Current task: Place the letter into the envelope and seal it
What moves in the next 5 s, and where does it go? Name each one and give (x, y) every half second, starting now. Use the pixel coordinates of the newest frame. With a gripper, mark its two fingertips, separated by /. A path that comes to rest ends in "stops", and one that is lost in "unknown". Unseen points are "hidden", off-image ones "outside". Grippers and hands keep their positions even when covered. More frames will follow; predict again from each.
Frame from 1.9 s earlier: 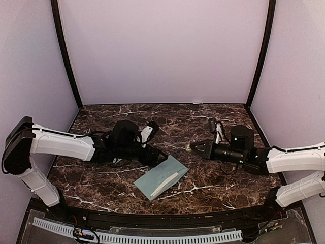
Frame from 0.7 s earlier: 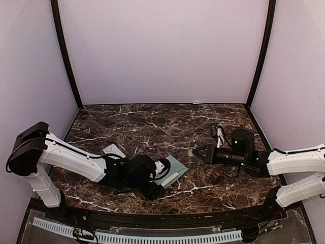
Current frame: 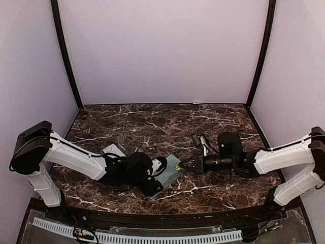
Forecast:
round gold seal sticker: (177, 167) (171, 169) (166, 171) (166, 172) (166, 172) (166, 172) (165, 173) (163, 173) (161, 172) stops
robot's left gripper: (155, 182)/(162, 189) (156, 183)/(162, 187) (157, 183)/(162, 186) (153, 182)/(160, 188) (156, 180)/(161, 184) (161, 184)/(165, 187) (158, 186)/(161, 188) stops
robot's right gripper: (179, 165)/(179, 165) (173, 167)/(173, 167) (168, 169)/(168, 169) (166, 169)/(166, 169) (166, 168)/(166, 168) (166, 168)/(166, 168) (166, 169)/(166, 169) (161, 166)/(161, 166) (162, 169)/(162, 169) (161, 170)/(162, 170) (158, 169)/(164, 167)

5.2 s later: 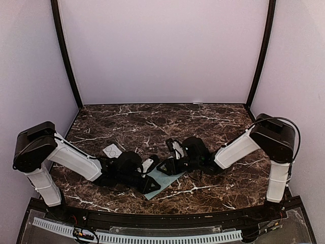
robot's left gripper: (158, 187)/(160, 188) (158, 187)/(160, 188) (158, 187)/(159, 188) (158, 187)/(159, 188) (158, 187)/(159, 188) (158, 187)/(159, 188) (154, 185)/(156, 186) (157, 176)/(158, 176) (160, 173)/(160, 173) stops
robot's right gripper: (158, 168)/(166, 166) (159, 167)/(164, 166) (160, 165)/(161, 165) (161, 171)/(162, 171) stops

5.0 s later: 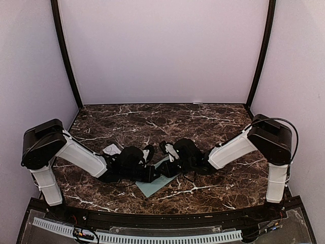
robot's left gripper: (159, 174)/(159, 174) (159, 175)/(159, 175) (159, 175)/(159, 175) (160, 175)/(160, 175) (160, 175)/(160, 175) (160, 171)/(161, 171) (161, 161)/(161, 161) (159, 171)/(159, 171) (158, 173)/(159, 173) (158, 173)/(159, 173) (149, 142)/(158, 142)
robot's right gripper: (157, 170)/(160, 169) (155, 168)/(164, 165) (168, 166)/(171, 165) (164, 169)/(164, 169) (162, 172)/(162, 171) (161, 171)/(161, 171) (161, 171)/(161, 171) (160, 172)/(161, 172) (161, 173)/(161, 173) (162, 176)/(162, 176) (162, 159)/(173, 156)

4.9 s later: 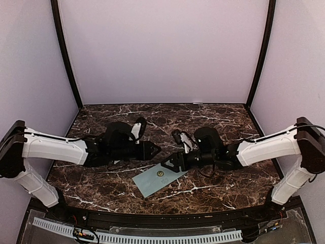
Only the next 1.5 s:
robot's left gripper: (153, 149)/(160, 149) (118, 132)/(132, 128) (67, 134)/(82, 126) (66, 131)/(83, 128)
robot's right gripper: (162, 164)/(170, 161) (188, 136)/(203, 136) (237, 124)/(251, 129) (250, 128)/(266, 132)

